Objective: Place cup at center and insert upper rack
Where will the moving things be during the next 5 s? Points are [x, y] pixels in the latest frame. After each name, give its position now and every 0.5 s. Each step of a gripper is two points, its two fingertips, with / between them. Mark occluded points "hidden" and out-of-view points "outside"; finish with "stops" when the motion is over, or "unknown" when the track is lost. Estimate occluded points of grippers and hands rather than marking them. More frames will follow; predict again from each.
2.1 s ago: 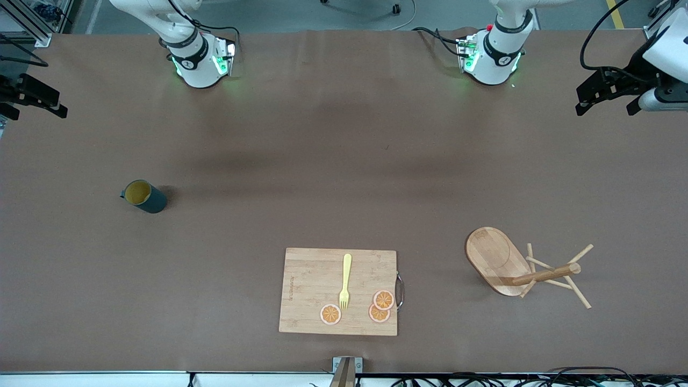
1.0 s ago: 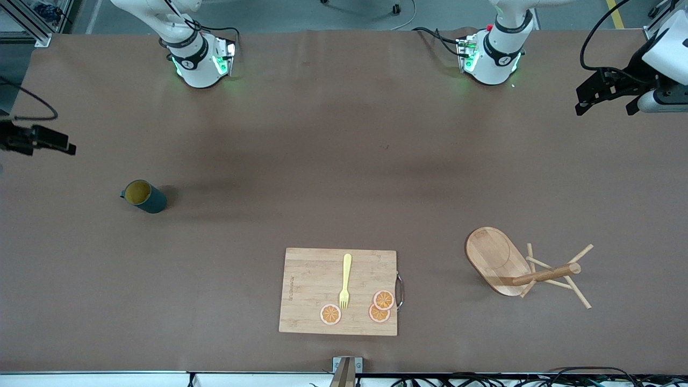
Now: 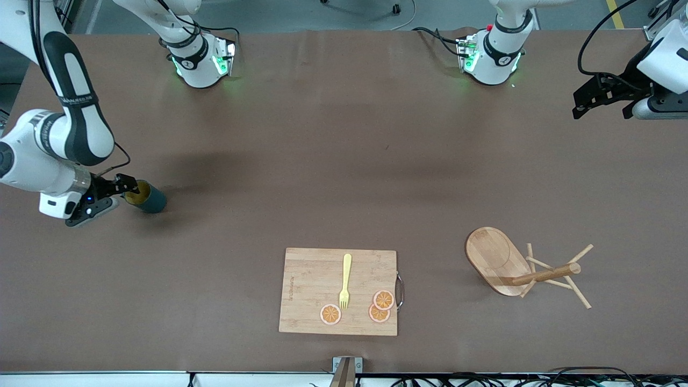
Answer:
teal mug: [145, 197] [146, 196] [152, 194] [180, 188] [285, 174] [342, 178] [355, 184] stops
robot's left gripper: [576, 115]/[623, 115] [574, 118]/[620, 118] [575, 119]/[620, 118] [575, 119]/[620, 118] [575, 119]/[621, 119] [575, 120]/[621, 119] [573, 122]/[619, 122] [559, 126]/[602, 126] [468, 143]/[508, 138] [406, 153]/[442, 143] [347, 160]/[374, 143]
robot's right gripper: [109, 206]/[135, 191] [127, 205]/[142, 196] [135, 200]/[137, 199] [163, 190]/[164, 190] [277, 168]/[278, 168] [332, 175]/[334, 176] [343, 179]/[344, 179] [344, 181]/[348, 182] [334, 178]/[358, 185] [282, 174]/[315, 180] [160, 195]/[197, 192]

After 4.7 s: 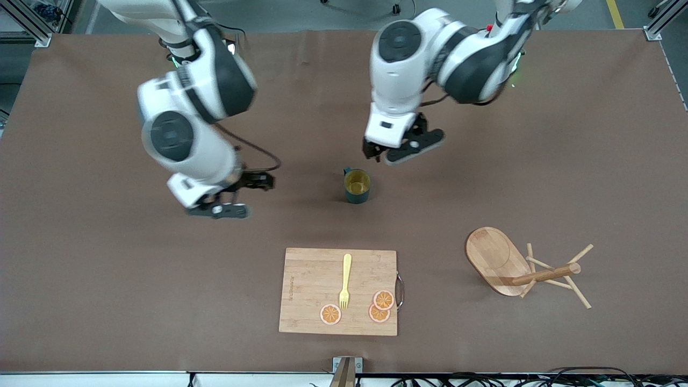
teal mug: [357, 186] [357, 186] [357, 186] [357, 186] [357, 186] [357, 187] [362, 189] [381, 197] [426, 213] [472, 229] [499, 242]
robot's left gripper: [377, 158]/[409, 144] [331, 162]/[355, 145] [329, 169]/[350, 153] [331, 177]/[350, 164] [333, 182]/[352, 170] [342, 181]/[349, 176] [343, 182]/[348, 179] [362, 188]/[367, 183] [423, 199]/[428, 192] [476, 222]/[478, 214] [510, 240]/[509, 232]
robot's right gripper: [229, 185]/[265, 187] [94, 197]/[132, 191] [33, 183]/[75, 178] [37, 177]/[79, 175] [52, 163]/[93, 163] [28, 124]/[73, 124] [21, 111]/[67, 111] stops

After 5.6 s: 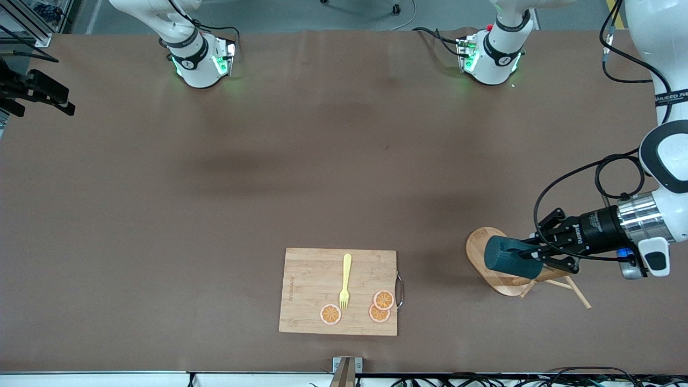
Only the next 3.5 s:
teal mug: [513, 257] [529, 265] [531, 271] stops
robot's left gripper: [520, 255]/[519, 247] [542, 265]/[540, 256] [545, 270]/[542, 262] [551, 274]/[547, 264] [563, 286]/[549, 251] [568, 256]/[565, 222] [589, 185]/[622, 172] [570, 130]/[613, 126]

